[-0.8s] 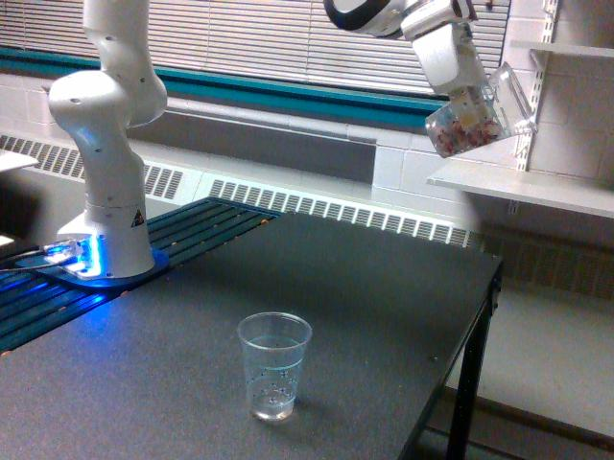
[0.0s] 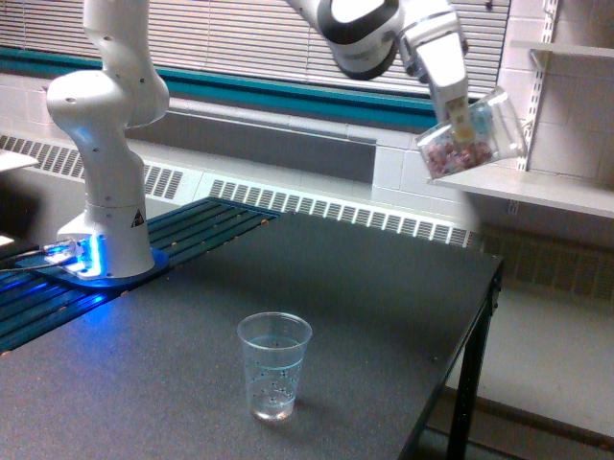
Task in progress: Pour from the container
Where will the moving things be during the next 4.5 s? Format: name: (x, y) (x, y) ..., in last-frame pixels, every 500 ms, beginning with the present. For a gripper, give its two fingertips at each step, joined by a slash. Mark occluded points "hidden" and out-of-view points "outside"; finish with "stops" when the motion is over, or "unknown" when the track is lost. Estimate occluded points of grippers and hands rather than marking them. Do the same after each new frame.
clear plastic container: (472, 137) (406, 165) (340, 191) (278, 214) (232, 232) (209, 239) (204, 240) (199, 241) (210, 235) (218, 231)
red and white candies: (457, 157) (390, 184) (323, 210) (259, 233) (214, 246) (194, 251) (195, 254) (200, 259) (248, 311) (292, 396)
clear patterned plastic cup: (274, 364) (274, 364) (274, 364) (274, 364) (274, 364) (275, 364) (276, 365) (277, 365) (284, 367) (295, 368)
gripper: (463, 142)/(463, 144) (404, 173)/(405, 175) (340, 193)/(341, 196) (276, 218)/(278, 220) (232, 233)/(233, 235) (212, 238)/(213, 241) (204, 238)/(205, 241) (200, 239)/(200, 242) (212, 232)/(212, 234) (219, 226)/(217, 229)

